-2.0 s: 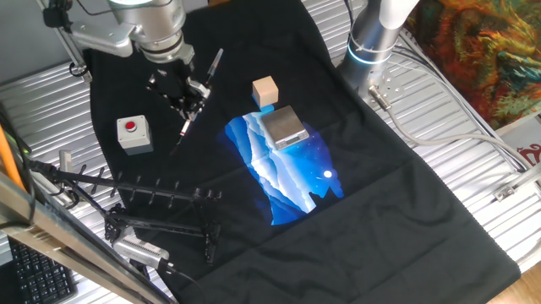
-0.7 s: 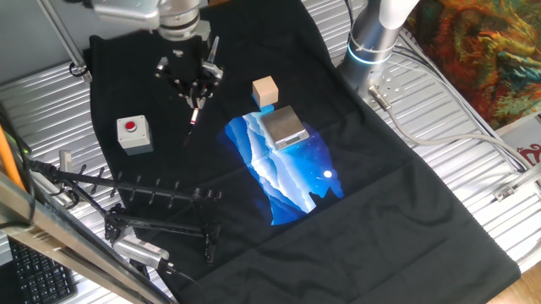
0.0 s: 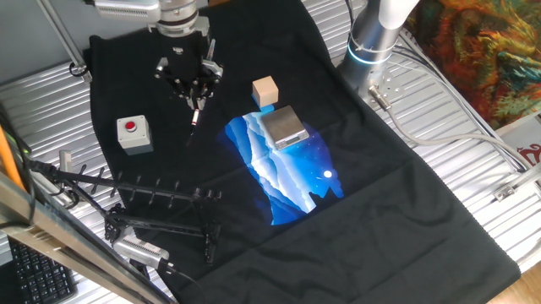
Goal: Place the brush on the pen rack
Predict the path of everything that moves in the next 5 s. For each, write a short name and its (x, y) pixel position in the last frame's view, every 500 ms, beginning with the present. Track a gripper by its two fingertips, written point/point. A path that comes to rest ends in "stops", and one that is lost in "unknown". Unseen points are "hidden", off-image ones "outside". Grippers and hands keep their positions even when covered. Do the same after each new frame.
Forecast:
calligraphy brush with clear cap: (203, 84) (203, 85) (204, 84) (204, 84) (192, 87) (178, 92) (166, 98) (160, 102) (159, 103) stops
gripper: (199, 105)/(196, 105) (199, 105)/(196, 105) (199, 105)/(197, 104) (197, 106)/(195, 105) (185, 110)/(182, 110) (173, 115)/(170, 115) (158, 122)/(155, 122) (152, 126)/(150, 125) stops

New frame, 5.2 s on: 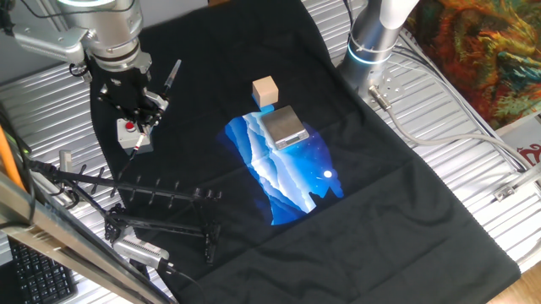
calligraphy brush with clear cap: (157, 106) (159, 106) (159, 106) (161, 105) (161, 106) (162, 107) (164, 106) (165, 106) (167, 107) (171, 110) (173, 112)
gripper: (147, 129)/(145, 129) (148, 129)/(146, 128) (149, 128)/(147, 127) (149, 127)/(147, 127) (149, 128)/(147, 127) (148, 129)/(146, 128) (151, 128)/(148, 127) (151, 129)/(149, 127) (152, 129)/(150, 127) (155, 132)/(153, 131) (158, 135)/(156, 133)

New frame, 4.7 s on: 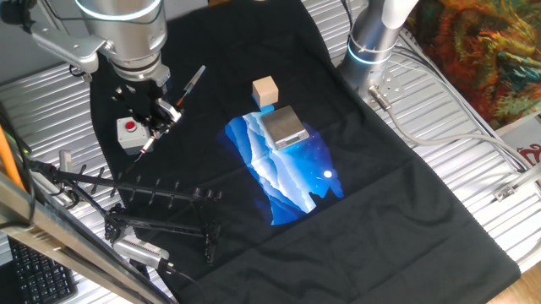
calligraphy brush with clear cap: (172, 111) (173, 113) (178, 113) (182, 114) (182, 117) (184, 119) (186, 120) (188, 123) stops
gripper: (157, 135)/(155, 133) (161, 134)/(159, 133) (164, 134)/(162, 132) (166, 135)/(164, 133) (166, 138)/(164, 136) (167, 138)/(164, 137) (168, 140)/(166, 138) (170, 142)/(168, 140) stops

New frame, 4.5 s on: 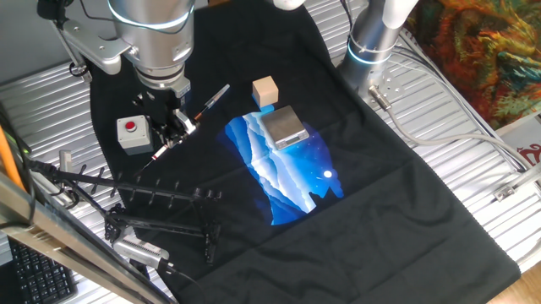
calligraphy brush with clear cap: (189, 123) (190, 125) (190, 127) (191, 127) (192, 127) (193, 128) (194, 129) (194, 130) (195, 131) stops

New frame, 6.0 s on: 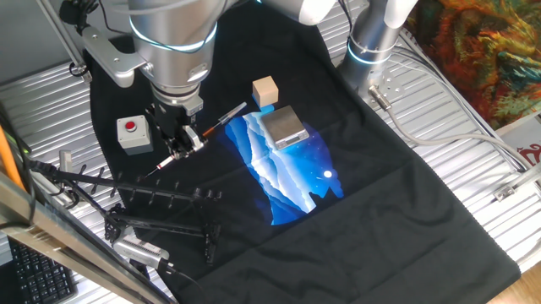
calligraphy brush with clear cap: (200, 137) (200, 139) (200, 140) (200, 142) (201, 144) (202, 146) (202, 146) (164, 187) (163, 212) (163, 214) (166, 217)
gripper: (178, 153)/(177, 151) (178, 156)/(176, 154) (178, 157)/(176, 155) (178, 160)/(176, 158) (180, 162)/(179, 160) (180, 164)/(178, 162) (181, 163)/(179, 162) (180, 163)/(179, 162) (185, 168)/(174, 157) (187, 168)/(174, 155) (193, 157)/(180, 146)

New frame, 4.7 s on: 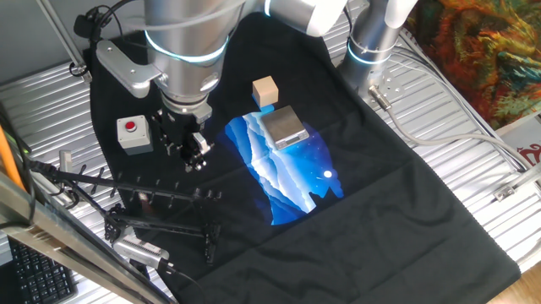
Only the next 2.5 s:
calligraphy brush with clear cap: (152, 217) (176, 216) (152, 217) (140, 216) (178, 215) (140, 216)
gripper: (188, 166)/(175, 153) (197, 143)/(184, 133) (199, 119)/(193, 114) (199, 115)/(193, 111) stops

